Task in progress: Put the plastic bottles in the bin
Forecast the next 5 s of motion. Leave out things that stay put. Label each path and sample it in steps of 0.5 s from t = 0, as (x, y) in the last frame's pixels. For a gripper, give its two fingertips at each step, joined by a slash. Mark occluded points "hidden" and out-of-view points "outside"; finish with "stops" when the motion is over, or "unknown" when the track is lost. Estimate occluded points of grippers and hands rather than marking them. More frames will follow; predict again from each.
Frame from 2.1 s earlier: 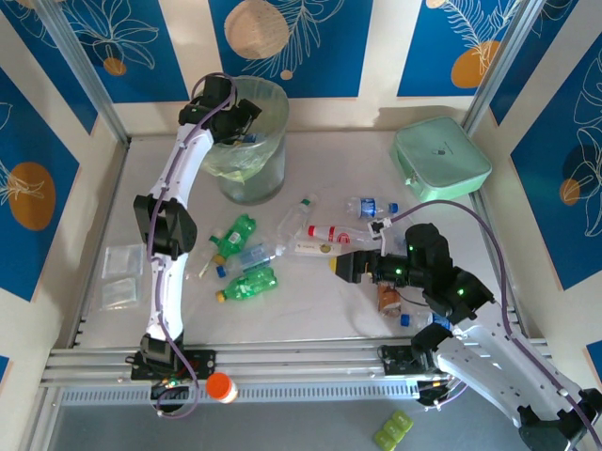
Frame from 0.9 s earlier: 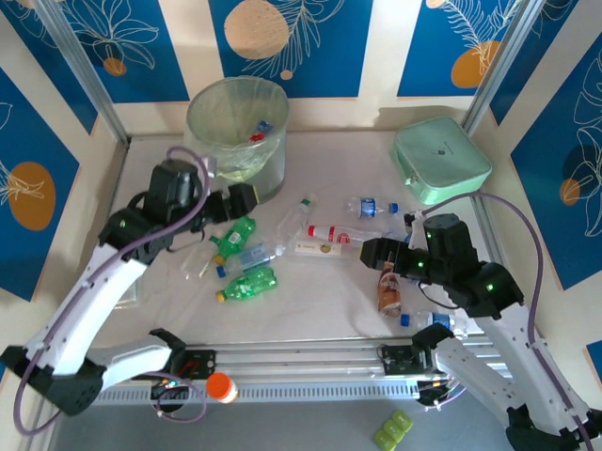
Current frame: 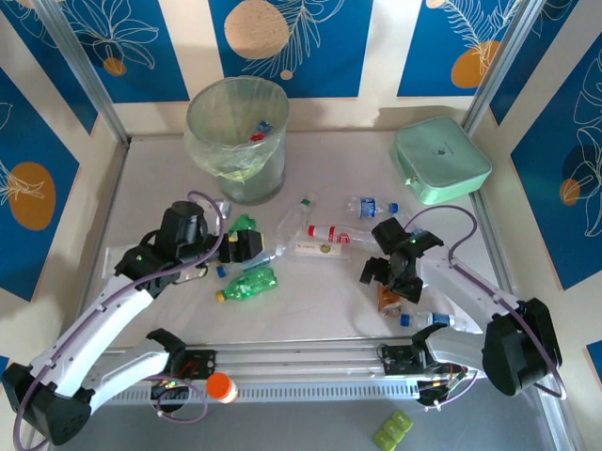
brown-label plastic bottle: (388, 287) (381, 285) (379, 280) (357, 278) (335, 277) (330, 275) (314, 235) (279, 173) (243, 113) (247, 117) (250, 129)
robot's left gripper: (235, 240)/(261, 240) (241, 240)/(266, 239) (241, 238)/(265, 234) (266, 232)/(285, 233) (312, 235)/(327, 244) (332, 240)/(336, 244) (329, 225)/(333, 228) (239, 109)/(245, 104) (206, 77)/(212, 68) (226, 105)/(232, 96) (234, 124)/(246, 108)
robot's right gripper: (372, 282)/(405, 294) (371, 286)/(390, 293) (371, 282)/(387, 288) (347, 271)/(362, 271) (317, 280)/(326, 274) (321, 280)/(329, 273) (331, 284)/(345, 268) (344, 278)/(358, 259) (344, 267)/(362, 250) (320, 261)/(344, 248) (322, 256)/(345, 244)

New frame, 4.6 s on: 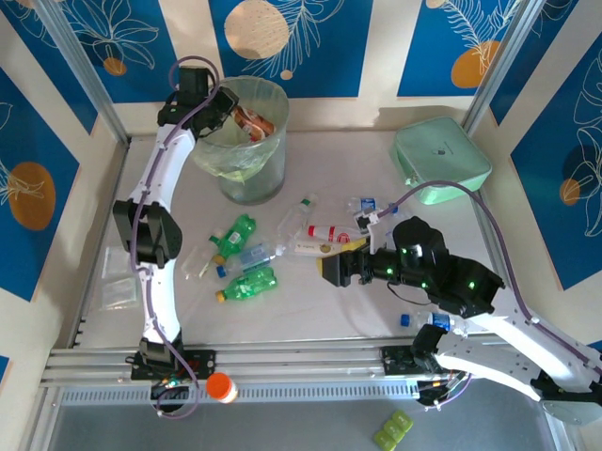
brown-label plastic bottle: (249, 121) (251, 131) (252, 140) stops
clear bottle with purple label: hidden hidden hidden (404, 262) (404, 262) (404, 262) (399, 261) (391, 259) (388, 255) (364, 256) (335, 257)
robot's left gripper: (228, 110)/(234, 101) (234, 124)/(246, 107) (225, 113)/(240, 96) (229, 176)/(249, 163) (243, 215)/(263, 212) (249, 214)/(268, 215) (249, 214)/(269, 215) (248, 214)/(269, 215) (247, 214)/(268, 216) (261, 216)/(283, 216) (306, 212)/(322, 220)
robot's right gripper: (319, 260)/(342, 247) (324, 255)/(347, 243) (335, 253)/(360, 244) (394, 255)/(424, 274) (387, 247)/(420, 262) (387, 245)/(420, 255) (385, 246)/(415, 261) (380, 259)/(401, 268) (382, 258)/(397, 264) (360, 255)/(373, 257) (327, 265)/(334, 261)

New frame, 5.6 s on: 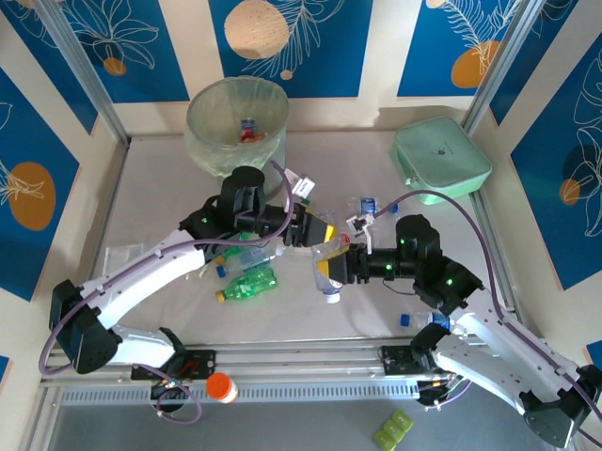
clear bottle with purple label: (326, 256) (315, 229) (291, 175) (251, 108) (242, 99) (250, 125) (256, 130) stops
robot's left gripper: (331, 227)/(336, 233) (332, 222)/(336, 227) (280, 148)/(288, 147) (227, 88)/(235, 80) (215, 83)/(224, 73) (230, 114)/(243, 103) (226, 113)/(246, 100) (202, 111)/(226, 93) (207, 187)/(234, 170) (221, 214)/(249, 205) (232, 215)/(258, 209)
robot's right gripper: (318, 264)/(324, 258) (314, 263)/(326, 251) (339, 252)/(354, 238) (341, 242)/(361, 234) (339, 241)/(359, 235) (332, 238)/(354, 236) (336, 231)/(361, 231) (377, 224)/(406, 235) (399, 229)/(425, 250) (394, 224)/(422, 231) (394, 227)/(427, 228)

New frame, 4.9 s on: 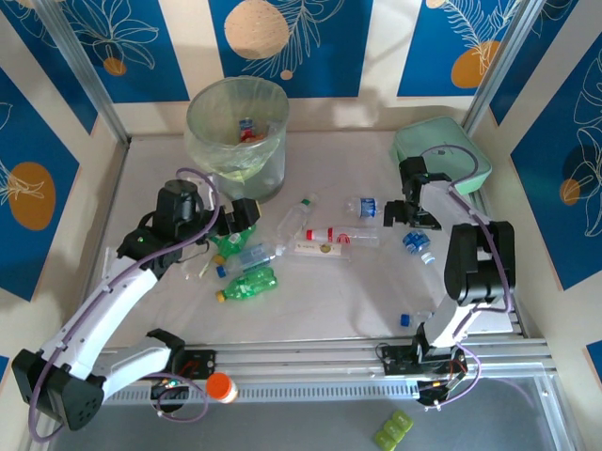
blue-label bottle with white cap: (412, 236) (409, 228) (406, 220) (393, 216) (348, 241) (326, 258) (319, 262) (322, 260) (321, 256) (284, 190) (239, 109)
robot's left gripper: (231, 215)/(258, 209) (234, 216)/(260, 209) (237, 218)/(262, 210) (253, 224)/(277, 220) (279, 208)/(296, 213) (311, 224)/(324, 238) (329, 222)/(337, 230) (331, 228)/(339, 237) (332, 227)/(339, 234) (289, 167)/(298, 168) (218, 89)/(228, 79)
robot's right gripper: (395, 225)/(429, 226) (395, 235)/(419, 235) (401, 230)/(419, 232) (387, 204)/(404, 209) (330, 238)/(340, 231) (316, 254)/(322, 244) (307, 262)/(313, 252) (312, 256)/(319, 246) (312, 259)/(325, 240) (329, 257)/(343, 237) (340, 245)/(359, 230)

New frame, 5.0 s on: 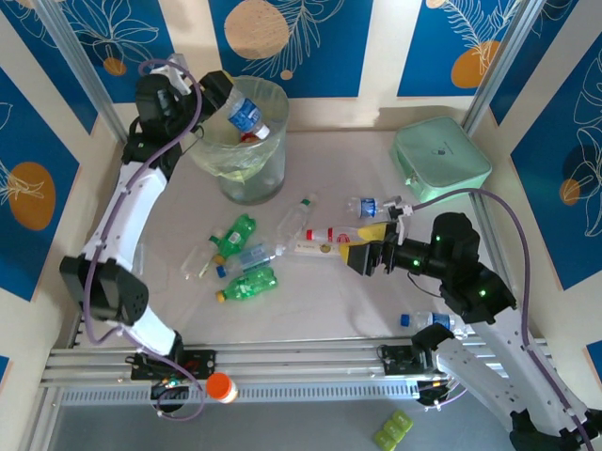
blue-label bottle with white cap: (239, 109) (237, 105) (245, 130) (245, 134) (245, 134) (240, 137) (235, 139) stops
blue-label bottle with blue cap: (435, 321) (435, 321) (435, 321) (435, 321) (435, 321) (435, 321) (435, 321) (435, 322) (434, 322) (430, 307) (422, 272)
robot's left gripper: (217, 89)/(228, 78) (218, 84)/(227, 71) (232, 119)/(243, 108) (234, 120)/(252, 104) (222, 118)/(241, 101) (225, 180)/(247, 163) (223, 201)/(247, 188) stops
robot's right gripper: (341, 244)/(359, 230) (346, 228)/(368, 220) (339, 222)/(362, 218) (345, 220)/(370, 216) (373, 220)/(404, 231) (419, 270)/(440, 297) (437, 282)/(447, 310) (438, 297)/(447, 322) (437, 308)/(447, 330) (428, 309)/(435, 321) (419, 267)/(427, 279)

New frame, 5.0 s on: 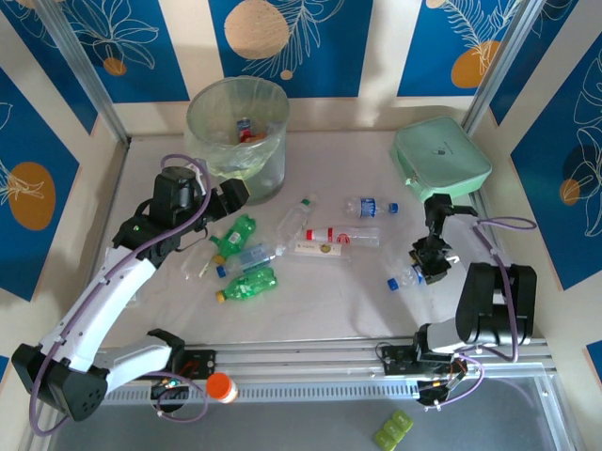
blue-label bottle with blue cap: (422, 272) (393, 233) (368, 214) (357, 212) (354, 212) (336, 185) (280, 121) (238, 90) (241, 113) (241, 133) (241, 136)
robot's left gripper: (219, 202)/(244, 190) (255, 206)/(278, 206) (317, 240)/(334, 254) (337, 246)/(346, 255) (342, 245)/(346, 249) (336, 232)/(341, 236) (276, 141)/(284, 139) (244, 128)/(251, 122) (258, 131)/(267, 120) (250, 129)/(264, 112) (225, 157)/(243, 143)
robot's right gripper: (420, 268)/(427, 279) (395, 220)/(404, 231) (363, 202)/(371, 209) (352, 201)/(359, 208) (350, 204)/(357, 210) (362, 200)/(384, 212) (381, 200)/(407, 212) (379, 210)/(407, 225) (375, 216)/(403, 231) (383, 211)/(411, 226) (364, 226)/(394, 233)

